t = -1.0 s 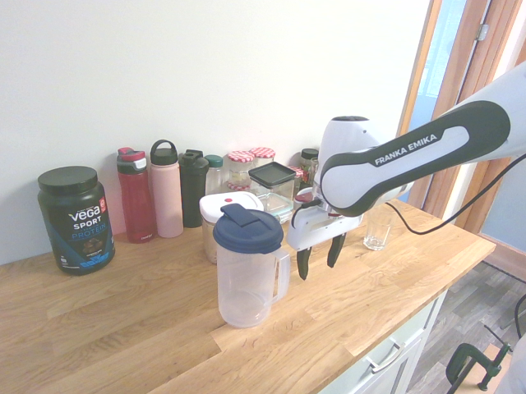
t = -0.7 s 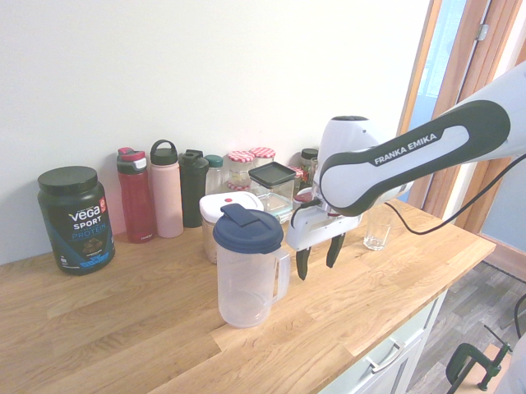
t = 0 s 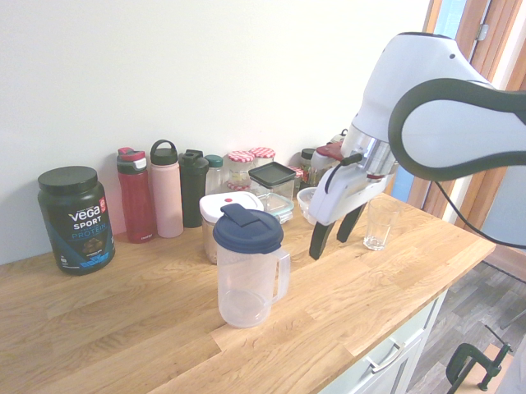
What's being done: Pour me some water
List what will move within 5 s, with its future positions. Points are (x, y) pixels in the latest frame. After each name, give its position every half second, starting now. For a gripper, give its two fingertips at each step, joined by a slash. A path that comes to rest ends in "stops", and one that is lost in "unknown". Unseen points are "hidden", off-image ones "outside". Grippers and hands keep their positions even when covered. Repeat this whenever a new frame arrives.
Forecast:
clear pitcher with blue lid: (248, 266) (248, 266) (245, 265) (242, 263) (262, 254) (312, 234) (363, 214) (405, 199) (431, 192) (418, 194) (406, 193)
clear drinking glass: (381, 224) (381, 224) hidden hidden hidden hidden hidden (381, 224) (379, 224) (369, 223) (361, 222)
robot gripper: (314, 258)/(340, 241) (277, 287)/(307, 264) (253, 283)/(283, 262) (253, 282)/(274, 268) (281, 270)/(289, 264) (337, 243)/(341, 238) (393, 216)/(392, 212) (437, 195)/(433, 192) (460, 185)/(456, 182) (445, 186)/(441, 182) (431, 184)/(429, 181)

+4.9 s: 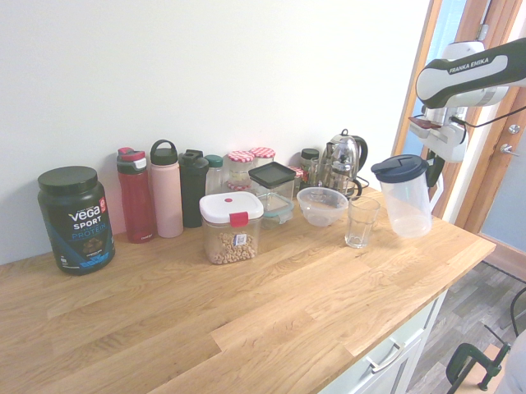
clear pitcher with blue lid: (406, 195) (405, 181) (408, 182) (410, 183) (418, 176) (422, 171) (347, 189) (280, 218) (242, 245) (222, 261) (223, 263)
robot gripper: (431, 186)/(429, 183) (430, 168)/(426, 166) (429, 169)/(426, 166) (431, 170)/(428, 167) (444, 163)/(440, 160) (455, 160)/(450, 157) (381, 188)/(381, 184) (310, 223)/(314, 218) (269, 253)/(276, 247) (250, 271)/(259, 260) (255, 274)/(267, 254)

